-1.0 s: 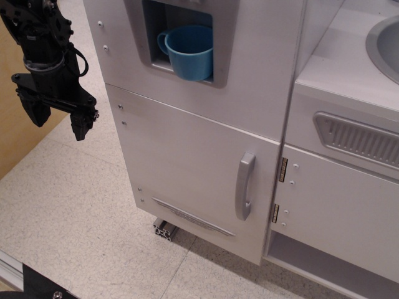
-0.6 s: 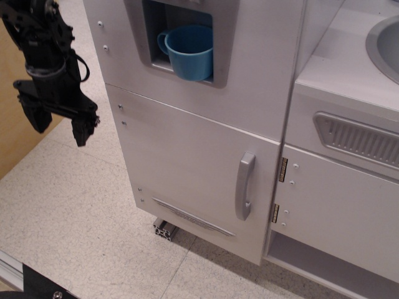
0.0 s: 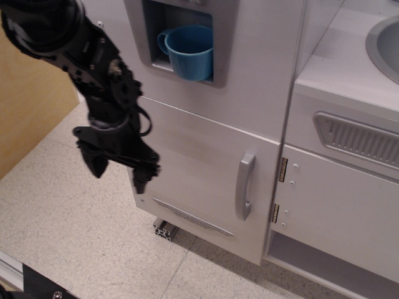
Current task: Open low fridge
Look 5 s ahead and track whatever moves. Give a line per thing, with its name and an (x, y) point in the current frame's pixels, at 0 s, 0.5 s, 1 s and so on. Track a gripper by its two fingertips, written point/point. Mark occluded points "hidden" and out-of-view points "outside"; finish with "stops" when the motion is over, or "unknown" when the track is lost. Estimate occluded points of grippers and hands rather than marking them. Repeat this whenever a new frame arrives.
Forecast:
white fridge door with grey handle: (197, 174) (197, 174) (197, 174) (196, 175) (195, 176) (180, 191) (173, 196) (173, 196) (173, 196) (150, 208) (110, 217)
black robot gripper: (98, 178)/(140, 193) (166, 185)/(209, 204) (208, 186)/(251, 205) (217, 189)/(250, 203) (224, 194)/(239, 201) (185, 203)/(206, 211) (153, 158)/(198, 177) (200, 159)/(246, 175) (224, 190)/(267, 211) (179, 216)/(219, 240) (132, 226)/(169, 249)

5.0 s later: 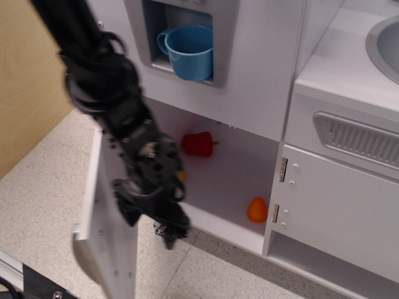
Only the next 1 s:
white fridge door with grey handle: (110, 217) (86, 210) (72, 199)
black robot gripper: (132, 226)/(169, 249) (88, 216)/(123, 238) (59, 208)/(94, 228)

